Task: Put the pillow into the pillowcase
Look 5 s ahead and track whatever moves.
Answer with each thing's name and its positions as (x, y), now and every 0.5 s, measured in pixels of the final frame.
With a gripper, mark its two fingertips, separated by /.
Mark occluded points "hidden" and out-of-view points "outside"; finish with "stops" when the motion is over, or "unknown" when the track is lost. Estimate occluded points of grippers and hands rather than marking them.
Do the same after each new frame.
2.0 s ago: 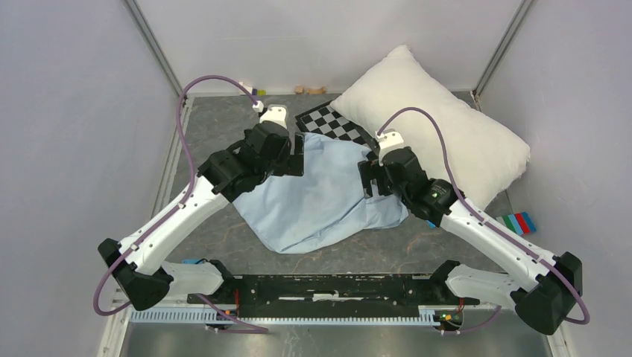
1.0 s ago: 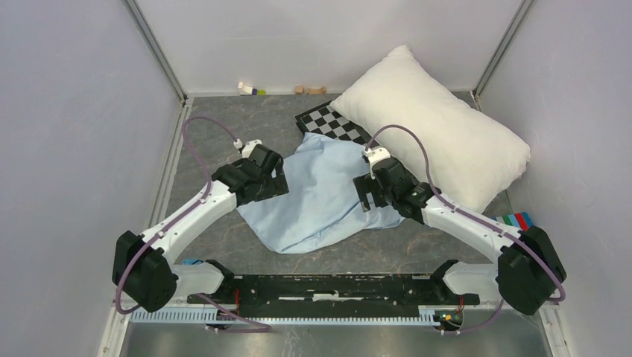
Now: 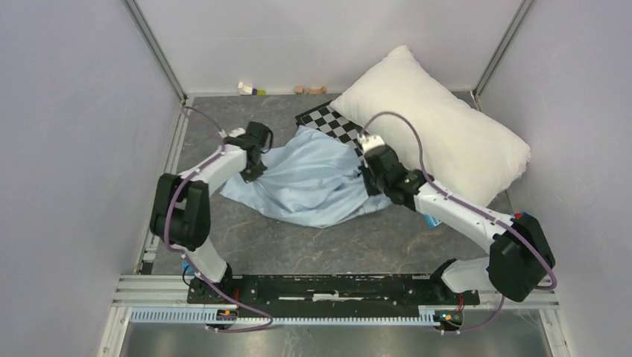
light blue pillowcase: (307, 180) (287, 101) (285, 143) (288, 190) (279, 197) (270, 196) (265, 195) (264, 195) (259, 192) (247, 184) (226, 186)
robot's left gripper: (252, 178)/(252, 178) (196, 96)/(196, 96) (194, 194)/(213, 180) (281, 190)/(306, 187) (277, 213)/(282, 211) (250, 202)/(255, 200) (241, 212)/(267, 203) (199, 232)/(216, 210) (213, 227)/(220, 216) (185, 169)/(185, 169) (133, 107)/(133, 107)
robot's right gripper: (369, 183)/(369, 183) (364, 77)/(364, 77) (344, 247)/(366, 230) (365, 206)/(391, 198) (356, 246)/(377, 235) (355, 233)/(377, 222) (334, 252)/(354, 232) (327, 254)/(336, 242) (335, 228)/(335, 228) (329, 204)/(329, 204) (315, 159)/(315, 159)

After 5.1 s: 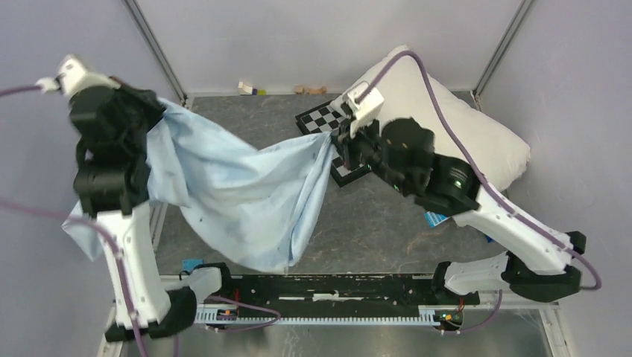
light blue pillowcase: (219, 187) (277, 209) (278, 209) (277, 208) (259, 203) (237, 197) (236, 199) (236, 199) (236, 199) (234, 198) (229, 196)
white pillow: (434, 131) (434, 131) (434, 131) (434, 131) (434, 131) (434, 131) (435, 132) (423, 129) (392, 139) (376, 180) (373, 192)
robot's left gripper: (159, 90)/(159, 90) (252, 151)/(274, 145) (303, 189)/(328, 193) (314, 220)/(329, 221) (274, 192)/(274, 192) (252, 189)/(260, 186) (255, 168)/(279, 161) (269, 150)/(293, 145) (269, 129)/(297, 123) (268, 176)/(291, 173) (276, 188)/(279, 187)
robot's right gripper: (328, 133)/(328, 133) (359, 172)/(360, 171) (361, 167)/(382, 161) (372, 166)/(397, 160) (371, 167)/(394, 161) (370, 126)/(399, 119) (381, 95)/(407, 91) (398, 83)/(398, 83) (384, 101)/(384, 101) (337, 157)/(337, 157) (306, 179)/(331, 158)

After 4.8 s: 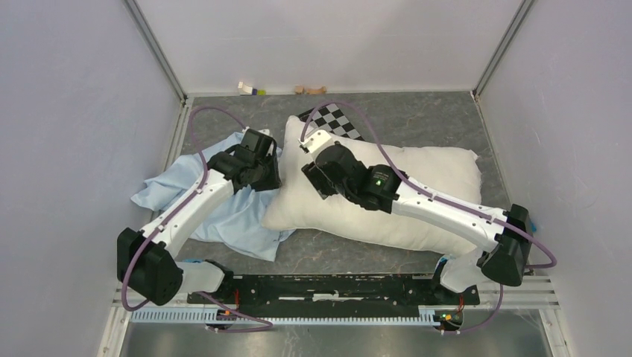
light blue pillowcase: (230, 196) (227, 196) (227, 196) (227, 196) (227, 196) (226, 196) (225, 196) (225, 196) (223, 194) (220, 192) (218, 191)
white pillow: (373, 191) (373, 194) (372, 195) (375, 186) (377, 194) (384, 214) (386, 219) (385, 217) (378, 218) (368, 212) (358, 203)
robot's left gripper: (275, 187)/(281, 186) (255, 182)/(267, 179) (239, 186)/(261, 177) (255, 199)/(274, 192) (268, 213)/(271, 212) (263, 187)/(264, 187) (255, 190)/(268, 187) (262, 205)/(268, 203) (259, 182)/(259, 182) (260, 181)/(260, 181) (260, 208)/(260, 208)
robot's right gripper: (317, 181)/(335, 167) (278, 155)/(301, 133) (298, 155)/(298, 155) (330, 135)/(330, 135) (327, 151)/(327, 151) (313, 191)/(313, 191) (308, 198)/(308, 198) (313, 188)/(313, 188) (293, 210)/(293, 210) (278, 199)/(278, 199) (283, 172)/(283, 172)

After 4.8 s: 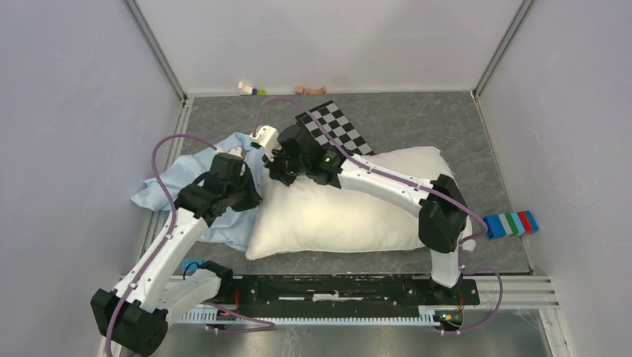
light blue pillowcase: (218, 191) (218, 191) (218, 191) (219, 188) (222, 184) (224, 180) (228, 183) (234, 189) (236, 191) (240, 196) (242, 200)
white pillow: (357, 202) (360, 205) (361, 205) (364, 202) (366, 201) (367, 200) (374, 201) (382, 203) (384, 204) stops
robot's left gripper: (262, 201)/(262, 201) (259, 213)/(259, 213) (257, 210)/(257, 210) (260, 203)/(260, 203) (262, 198)/(262, 198) (260, 213)/(260, 213) (278, 193)/(278, 193) (288, 196)/(288, 196) (300, 204)/(300, 204) (293, 186)/(317, 178) (288, 176)/(316, 176)
robot's right gripper: (273, 173)/(273, 173) (274, 182)/(290, 162) (277, 245)/(281, 213) (284, 203)/(284, 203) (276, 199)/(276, 199) (286, 187)/(286, 187) (281, 189)/(281, 189) (290, 197)/(310, 184) (313, 158)/(341, 146) (330, 177)/(330, 177) (329, 175)/(329, 175)

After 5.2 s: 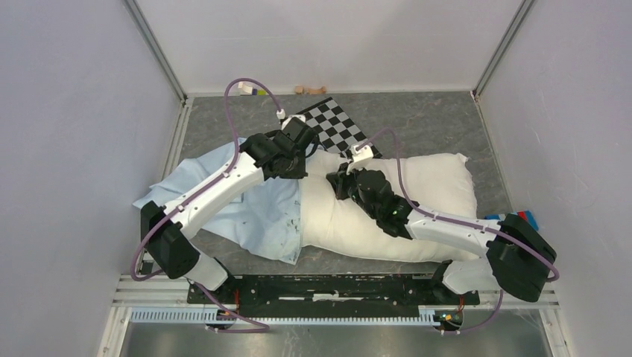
light blue pillowcase: (242, 201) (243, 204) (243, 194) (242, 191) (241, 188) (235, 178) (233, 174) (237, 182) (246, 194) (250, 186) (248, 192)
white pillow: (387, 207) (389, 205) (384, 201) (383, 200) (382, 198) (379, 194) (379, 194) (377, 195) stops
robot's left gripper: (295, 173)/(299, 173) (322, 168)/(322, 168) (321, 166)/(321, 166) (319, 168)/(319, 168) (323, 164)/(323, 164) (287, 173)/(312, 171) (262, 210)/(287, 207) (307, 186)/(307, 186) (319, 158)/(319, 158) (313, 163)/(313, 163) (313, 161)/(313, 161)
robot's right gripper: (328, 176)/(328, 176) (326, 171)/(326, 171) (328, 156)/(330, 156) (323, 174)/(350, 160) (329, 195)/(329, 194) (326, 171)/(326, 171) (325, 170)/(325, 170) (325, 166)/(325, 166) (318, 164)/(318, 164) (306, 167)/(324, 155) (316, 218)/(336, 191)

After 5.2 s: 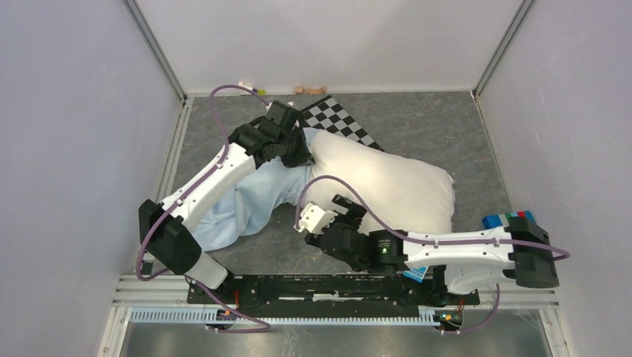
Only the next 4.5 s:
light blue pillowcase: (247, 195) (247, 176) (261, 153) (269, 144) (269, 141) (263, 153) (256, 168) (250, 181) stops
white pillow: (375, 196) (363, 217) (366, 215) (367, 213) (366, 213) (365, 210) (364, 207) stops
robot's left gripper: (313, 161)/(313, 161) (325, 139)/(325, 139) (343, 150)/(343, 150) (296, 156)/(324, 157) (269, 171)/(296, 173) (326, 153)/(326, 153) (312, 168)/(312, 168) (312, 161)/(312, 161) (299, 168)/(323, 168) (292, 195)/(297, 195)
robot's right gripper: (326, 222)/(344, 197) (330, 158)/(330, 158) (352, 163)/(352, 163) (358, 154)/(358, 154) (357, 154)/(357, 154) (352, 151)/(352, 151) (335, 152)/(344, 149) (326, 169)/(352, 151) (340, 185)/(340, 185) (337, 182)/(337, 182)

